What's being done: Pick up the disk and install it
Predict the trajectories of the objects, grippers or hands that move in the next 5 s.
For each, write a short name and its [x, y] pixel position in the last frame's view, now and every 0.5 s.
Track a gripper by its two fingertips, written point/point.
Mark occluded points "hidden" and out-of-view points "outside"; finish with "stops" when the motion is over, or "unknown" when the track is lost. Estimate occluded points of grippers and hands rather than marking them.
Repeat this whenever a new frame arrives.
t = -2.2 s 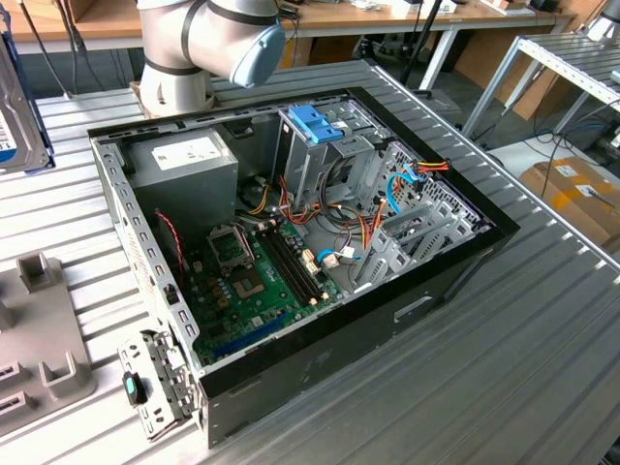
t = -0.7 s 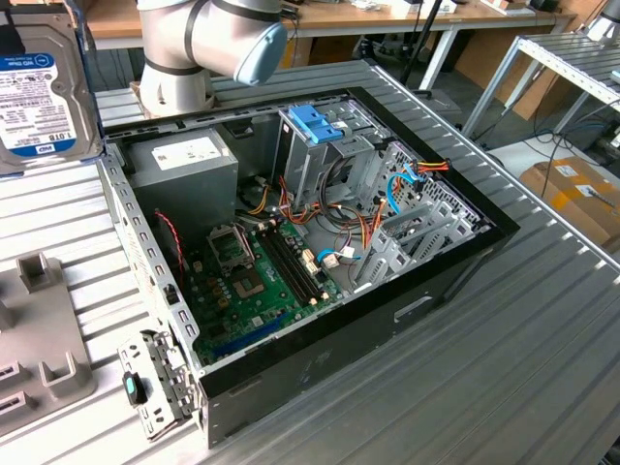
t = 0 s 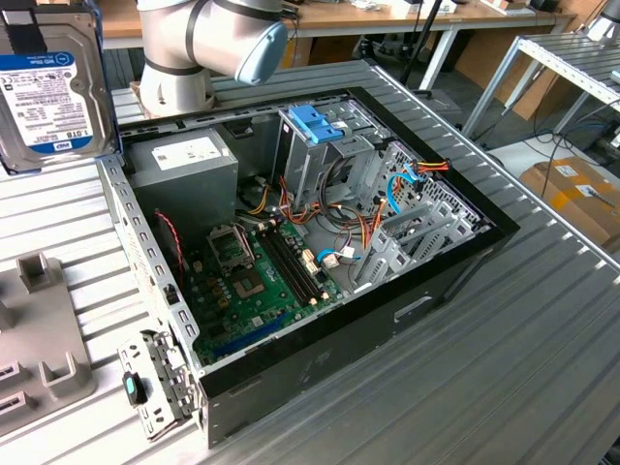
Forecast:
hard disk in blue caddy: [43, 86] [49, 85] [50, 85] [51, 85] [53, 85] [57, 85] [61, 84] [67, 83] [71, 83] [74, 82] [77, 82]
robot gripper: [30, 52]/[32, 46] [38, 52]/[40, 45] [39, 51]/[41, 45] [39, 51]/[41, 45] [42, 51]/[43, 45] [47, 51]/[48, 45] [52, 51]/[53, 44] [58, 50]/[59, 44] [62, 50]/[63, 44] [66, 50]/[66, 44] [69, 50]/[70, 44]

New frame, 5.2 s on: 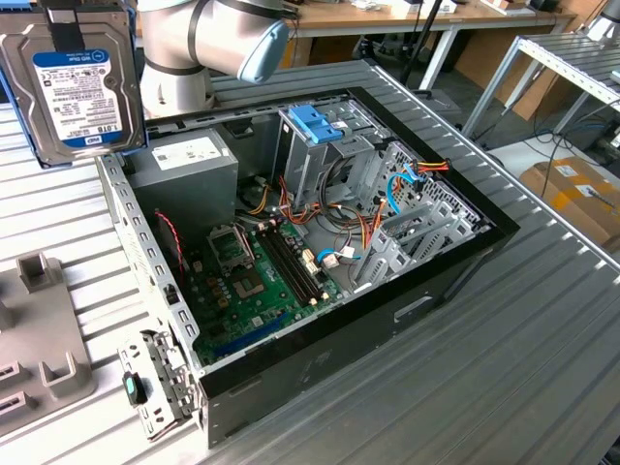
hard disk in blue caddy: [78, 82] [80, 82] [82, 81] [83, 81] [84, 81] [84, 81] [86, 81] [89, 81] [93, 80] [97, 80] [100, 80]
robot gripper: [70, 50]/[71, 44] [72, 50]/[73, 43] [74, 49]/[75, 43] [75, 49]/[76, 43] [76, 49]/[77, 43] [77, 49]/[78, 43] [78, 49]/[79, 43] [83, 49]/[83, 42] [87, 49]/[87, 42] [91, 49]/[91, 42] [95, 48]/[95, 42]

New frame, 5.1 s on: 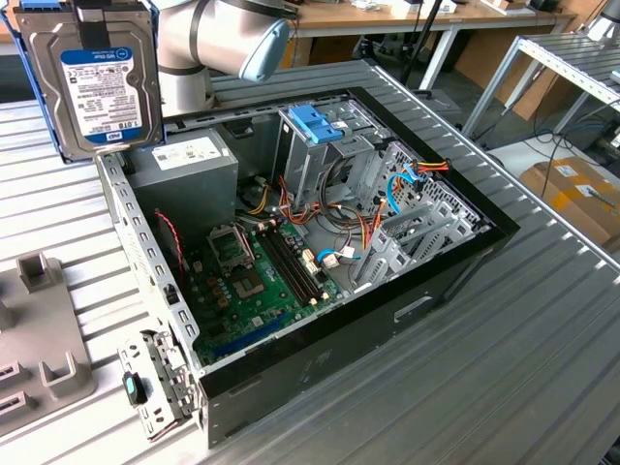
hard disk in blue caddy: [101, 79] [104, 78] [111, 78] [117, 77] [122, 77] [126, 76] [130, 76] [134, 75] [138, 75] [142, 74] [146, 74]
robot gripper: [96, 48]/[96, 42] [100, 48]/[100, 42] [107, 48]/[107, 41] [114, 47]/[114, 40] [121, 46]/[120, 40] [125, 46]/[124, 39] [129, 46]/[128, 39] [134, 46]/[133, 39] [139, 46]/[138, 39] [143, 45]/[142, 39] [148, 45]/[146, 38]

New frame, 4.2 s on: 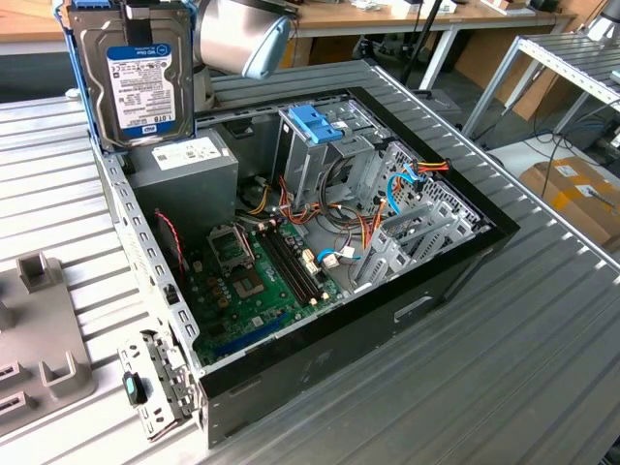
hard disk in blue caddy: [139, 75] [144, 74] [148, 74] [153, 73] [159, 73] [164, 72] [170, 71] [174, 71] [179, 70] [183, 70] [186, 69]
robot gripper: [140, 46]/[139, 39] [145, 45]/[144, 38] [149, 45]/[148, 38] [155, 44]/[153, 37] [162, 43]/[160, 37] [168, 43]/[166, 36] [174, 42]/[172, 36] [179, 42]/[177, 35] [184, 42]/[182, 35] [188, 41]/[186, 35] [191, 41]/[189, 34]

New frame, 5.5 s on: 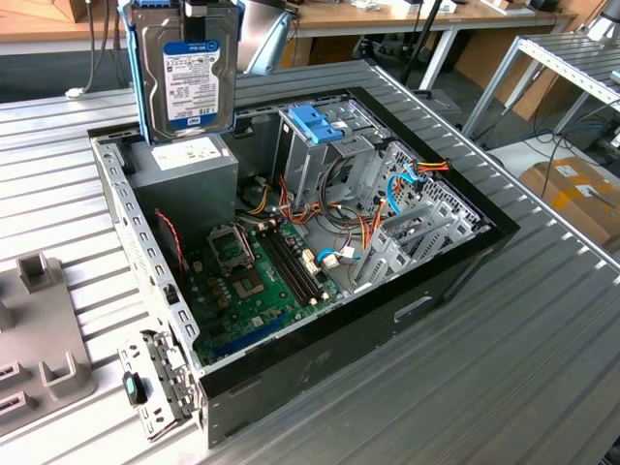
hard disk in blue caddy: [189, 69] [193, 68] [198, 68] [201, 68] [202, 68] [203, 67] [209, 66] [215, 66] [220, 65] [225, 65] [228, 65]
robot gripper: [195, 41]/[192, 34] [200, 40]/[197, 34] [205, 40]/[202, 33] [209, 40]/[206, 33] [210, 40]/[207, 33] [211, 40]/[208, 33] [217, 39]/[214, 32] [224, 39]/[221, 32] [229, 38]/[226, 32] [234, 38]/[231, 31] [238, 38]/[234, 31]

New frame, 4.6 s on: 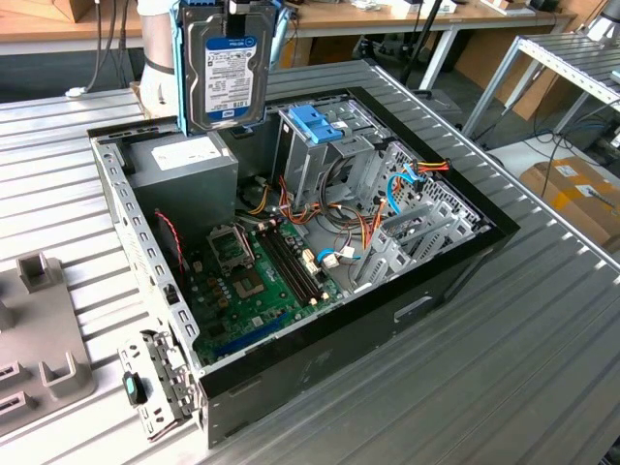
hard disk in blue caddy: [226, 65] [229, 65] [232, 64] [234, 64] [236, 63] [238, 63] [240, 63] [241, 62] [242, 62] stops
robot gripper: [235, 38]/[232, 31] [239, 37]/[235, 31] [242, 37]/[238, 30] [245, 37]/[241, 30] [247, 36]/[243, 30] [249, 36]/[245, 29] [250, 36]/[246, 29] [252, 35]/[248, 29] [253, 35]/[249, 29] stops

